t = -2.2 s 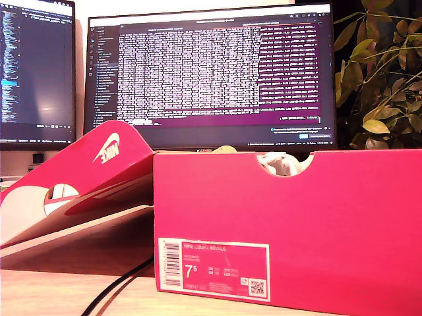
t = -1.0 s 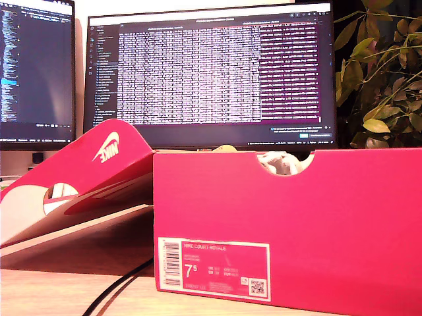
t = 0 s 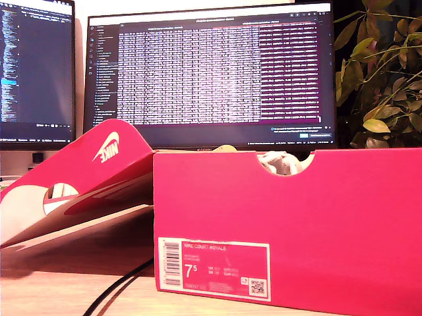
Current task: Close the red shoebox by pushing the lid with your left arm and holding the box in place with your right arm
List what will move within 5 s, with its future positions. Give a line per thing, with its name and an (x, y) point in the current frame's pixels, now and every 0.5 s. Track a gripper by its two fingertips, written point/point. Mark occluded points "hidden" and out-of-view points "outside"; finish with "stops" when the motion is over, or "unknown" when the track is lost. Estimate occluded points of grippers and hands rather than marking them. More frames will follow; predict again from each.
red Nike shoebox: (249, 219) (249, 219) (249, 219) (249, 219) (251, 218) (250, 213) (249, 205) (250, 196) (248, 187) (236, 182) (257, 219)
left gripper: outside outside outside (23, 199)/(18, 202) (37, 207)/(33, 209) (48, 179)/(43, 182) (61, 132)/(57, 135) (86, 88)/(81, 91) (122, 47)/(117, 50) (185, 17)/(181, 20) outside
right gripper: outside outside outside (390, 204)/(395, 207) (379, 204)/(384, 207) (371, 205)/(376, 208) (369, 205)/(374, 208) (365, 205)/(370, 207) (356, 201)/(361, 203) (340, 188)/(345, 190) (363, 168)/(367, 171)

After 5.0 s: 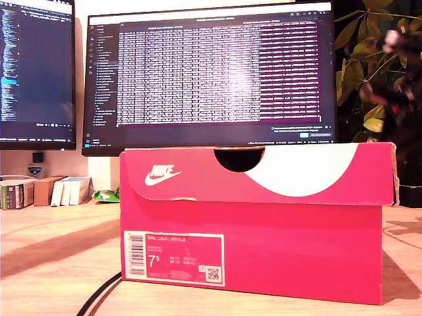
left gripper: outside (144, 9)/(140, 13) (133, 19)/(130, 22) (103, 26)/(100, 30) (49, 32)/(46, 36) (24, 39)/(20, 43) (16, 25)/(12, 30) (15, 45)/(12, 51) outside outside outside
right gripper: (363, 168)/(367, 171) (318, 145)/(323, 147) (328, 145)/(333, 147) (344, 121)/(349, 123) (373, 65)/(377, 68) (411, 40)/(415, 43) outside outside outside outside outside

